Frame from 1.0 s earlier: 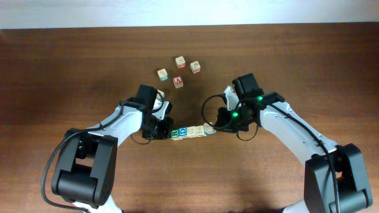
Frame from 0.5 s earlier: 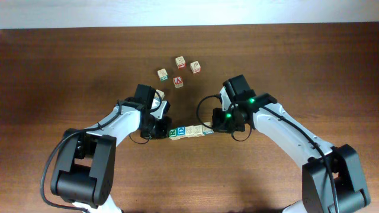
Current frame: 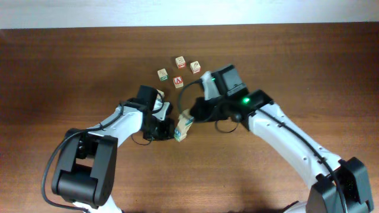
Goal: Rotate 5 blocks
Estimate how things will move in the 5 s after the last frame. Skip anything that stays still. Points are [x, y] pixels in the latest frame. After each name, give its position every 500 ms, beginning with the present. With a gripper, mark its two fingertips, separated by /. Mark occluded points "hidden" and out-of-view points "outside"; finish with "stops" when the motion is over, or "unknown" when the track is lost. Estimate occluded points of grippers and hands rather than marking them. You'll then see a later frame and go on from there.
green R block: [179, 136] [189, 139] stops
blue D block: [181, 132] [186, 137] [188, 137] stops
pale wooden block: [183, 127] [183, 134] [186, 135] stops
pale wooden block: [185, 122] [179, 132] [184, 133] [188, 135] stops
yellow-faced wooden block: [187, 117] [176, 130] [182, 131] [187, 133] stops
robot's left gripper: [172, 136]/[172, 136] [180, 138]/[180, 138] [182, 138]/[182, 138] [182, 138]/[182, 138] [182, 138]/[182, 138] [170, 125]/[170, 125] [141, 98]/[141, 98] [96, 100]/[132, 92] stops
robot's right gripper: [191, 115]/[191, 115] [180, 128]/[180, 128] [184, 125]/[184, 125] [194, 127]/[194, 127] [195, 119]/[195, 119] [210, 107]/[215, 107] [234, 99]/[253, 98] [272, 122]/[311, 126] [286, 140]/[323, 150] [296, 119]/[335, 123] [266, 133]/[296, 131]

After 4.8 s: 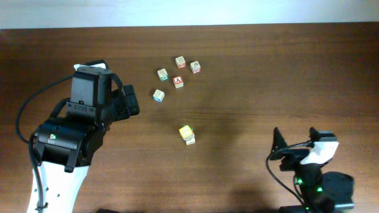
robot's left gripper: [95, 100]/[132, 92] [96, 100]/[132, 92] [95, 100]/[132, 92] [95, 100]/[132, 92] [91, 93]/[127, 84] [83, 116]/[120, 114] [94, 132]/[128, 134] [96, 133]/[129, 135] [101, 132]/[134, 136] stops
robot's right gripper: [275, 129]/[308, 128] [263, 135]/[292, 133] [267, 130]/[297, 129] stops

